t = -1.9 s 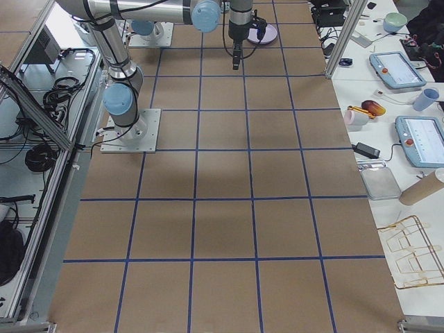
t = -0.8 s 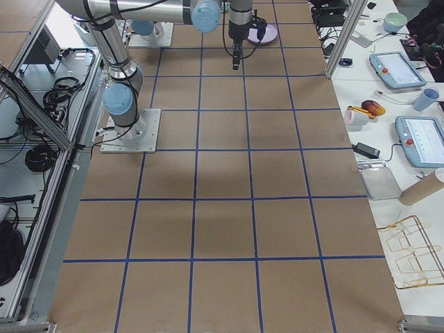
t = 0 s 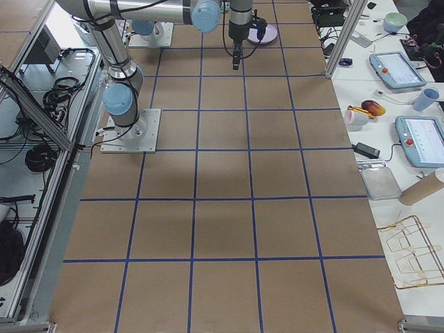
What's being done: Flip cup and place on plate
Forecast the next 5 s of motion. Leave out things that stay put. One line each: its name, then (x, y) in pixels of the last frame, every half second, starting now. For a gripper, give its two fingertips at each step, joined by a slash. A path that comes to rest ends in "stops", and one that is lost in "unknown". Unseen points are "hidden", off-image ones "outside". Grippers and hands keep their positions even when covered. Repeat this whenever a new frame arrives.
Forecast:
robot's left gripper: outside outside outside outside outside outside outside outside outside (218, 1)/(219, 0) (217, 3)/(218, 2)

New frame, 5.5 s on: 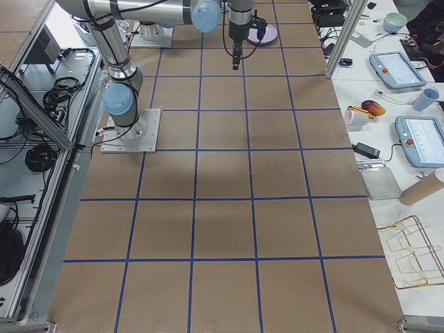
robot's left gripper: (218, 2)/(219, 2) outside outside outside outside (262, 13)/(261, 14) (259, 20)/(259, 21) (256, 23)/(256, 25) (254, 20)/(254, 24) (253, 7)/(255, 15) outside/(249, 4)

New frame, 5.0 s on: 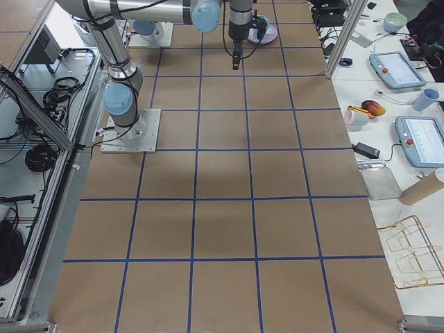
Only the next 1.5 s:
robot's left gripper: outside/(250, 4) outside stops

